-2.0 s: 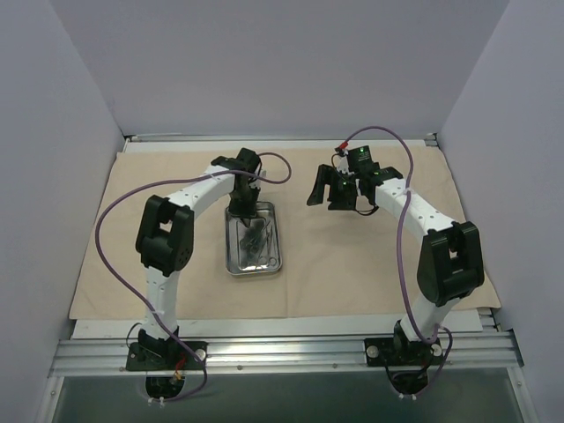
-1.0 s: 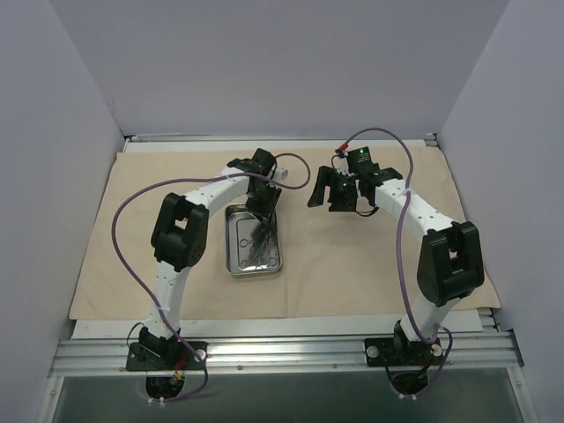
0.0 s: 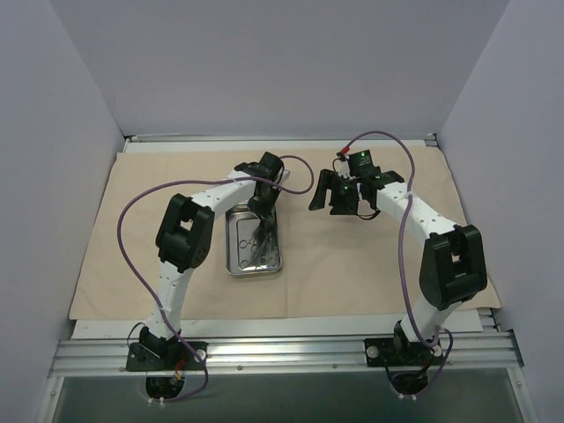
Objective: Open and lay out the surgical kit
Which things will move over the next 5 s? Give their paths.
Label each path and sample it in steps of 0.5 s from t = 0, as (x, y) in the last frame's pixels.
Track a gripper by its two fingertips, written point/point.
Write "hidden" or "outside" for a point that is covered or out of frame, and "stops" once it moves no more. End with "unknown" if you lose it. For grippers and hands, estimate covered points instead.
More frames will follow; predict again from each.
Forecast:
steel ring-handled forceps: (255, 245) (255, 245) (255, 245) (255, 245) (255, 245) (255, 245) (255, 245) (254, 242) (259, 234) (269, 224) (271, 222)
left gripper: (262, 219)/(267, 220) (261, 216)/(267, 217) (260, 210)/(266, 211) (256, 213)/(265, 215) (252, 234)/(265, 236) (254, 238)/(265, 240) (259, 237)/(266, 239) (259, 228)/(263, 228) (260, 214)/(264, 214) (265, 203)/(269, 203) (268, 200)/(271, 200)
right gripper: (310, 209)/(331, 213) (308, 208)/(329, 213) (301, 206)/(322, 211) (294, 205)/(313, 209) (296, 209)/(314, 214) (298, 211)/(316, 217) (300, 211)/(318, 217) (298, 209)/(317, 215) (288, 205)/(306, 210) (273, 207)/(288, 212) (268, 211)/(278, 214)

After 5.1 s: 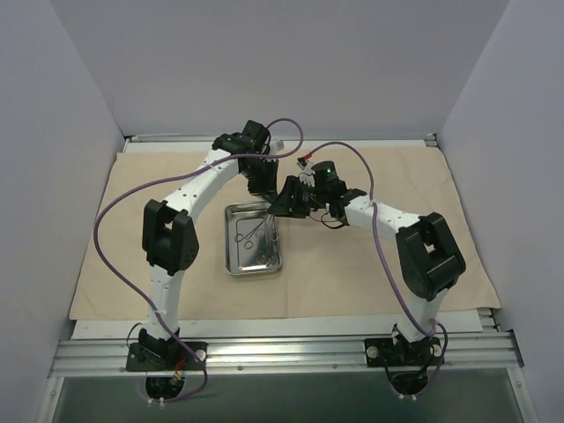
steel ring-handled forceps: (271, 222) (272, 220) (315, 194) (354, 173) (362, 178) (364, 182) stops
left gripper: (268, 200)/(271, 200) (264, 196)/(277, 197) (238, 194)/(261, 195) (218, 194)/(249, 194) (223, 197)/(253, 197) (226, 201)/(254, 201) (233, 219)/(258, 219) (241, 240)/(262, 239) (244, 247)/(262, 246) (247, 253)/(262, 252) (248, 253)/(262, 252)
right gripper: (268, 211)/(276, 214) (269, 213)/(271, 215) (315, 188)/(317, 190) (355, 168)/(357, 171) (363, 173)/(365, 177) (364, 173)/(370, 187) (369, 176)/(383, 198) (371, 183)/(391, 204) (365, 188)/(386, 208) (360, 193)/(381, 212) (357, 195)/(379, 213)

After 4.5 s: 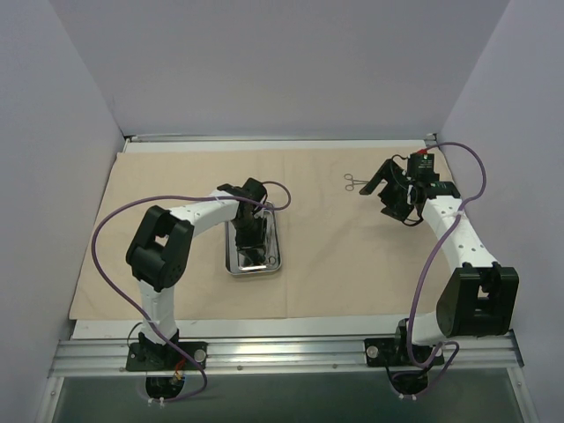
steel surgical scissors: (268, 245) (268, 245) (268, 245) (268, 245) (262, 243) (253, 237) (250, 234) (248, 235) stops
left gripper: (247, 253)/(262, 252) (248, 253)/(262, 252) (249, 253)/(263, 252) (253, 256)/(263, 256) (250, 254)/(255, 254) (243, 238)/(247, 238) (238, 233)/(243, 233) (236, 235)/(241, 235) (235, 241)/(242, 241) (235, 242)/(246, 243) (241, 240)/(249, 240)
right gripper: (360, 193)/(382, 211) (358, 195)/(379, 213) (355, 197)/(377, 215) (349, 197)/(371, 213) (332, 201)/(354, 214) (299, 207)/(318, 216) (277, 205)/(295, 215) (268, 205)/(285, 215) (269, 208)/(285, 217) (275, 214)/(292, 223) (284, 213)/(300, 223)

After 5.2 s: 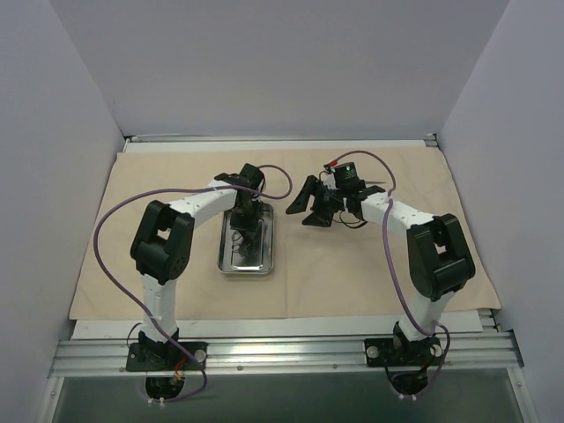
steel surgical scissors: (244, 235) (244, 235) (249, 234) (253, 235) (254, 235) (254, 235) (254, 235) (254, 234) (251, 232) (247, 226) (255, 224)
left gripper: (242, 239)/(249, 239) (242, 234)/(248, 234) (242, 224)/(248, 224) (241, 222)/(256, 225) (246, 227)/(262, 229) (252, 235)/(262, 237) (252, 235)/(261, 236) (256, 234)/(260, 234) (252, 232)/(256, 233) (247, 224)/(251, 224) (256, 221)/(259, 221)
right gripper: (286, 212)/(303, 223) (288, 212)/(305, 223) (287, 204)/(303, 215) (284, 199)/(300, 210) (290, 200)/(306, 211) (291, 203)/(306, 213) (291, 204)/(307, 214) (293, 204)/(308, 215) (290, 206)/(306, 216) (278, 202)/(294, 211) (265, 200)/(276, 208)

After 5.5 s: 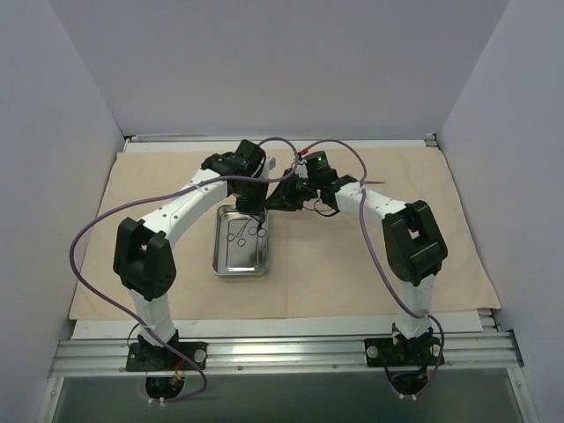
steel surgical scissors: (259, 221) (289, 219) (327, 207) (356, 199) (367, 197) (369, 201) stops
left gripper: (257, 219)/(261, 219) (231, 202)/(260, 202) (225, 209)/(253, 208) (225, 215)/(250, 214) (225, 218)/(249, 216) (223, 217)/(248, 215) (223, 221)/(247, 219) (225, 227)/(247, 226) (225, 227)/(247, 228) (223, 226)/(245, 228) (225, 229)/(243, 229)
right gripper: (264, 205)/(267, 208) (293, 205)/(296, 208) (335, 198)/(337, 201) (366, 193)/(368, 196) (377, 191)/(379, 195) (379, 189)/(382, 200) (383, 184)/(394, 206) (375, 190)/(390, 209) (357, 191)/(374, 208) (349, 192)/(367, 208) (348, 195)/(366, 211)

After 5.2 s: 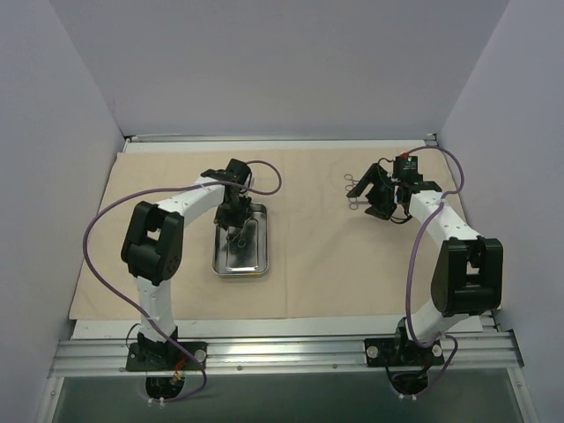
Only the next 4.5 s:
right gripper: (347, 196)/(366, 211) (347, 196)/(365, 212) (346, 197)/(365, 213) (340, 193)/(359, 208) (316, 188)/(336, 199) (309, 191)/(329, 201) (305, 192)/(325, 202) (302, 190)/(322, 200) (284, 193)/(300, 202) (255, 200)/(264, 207)

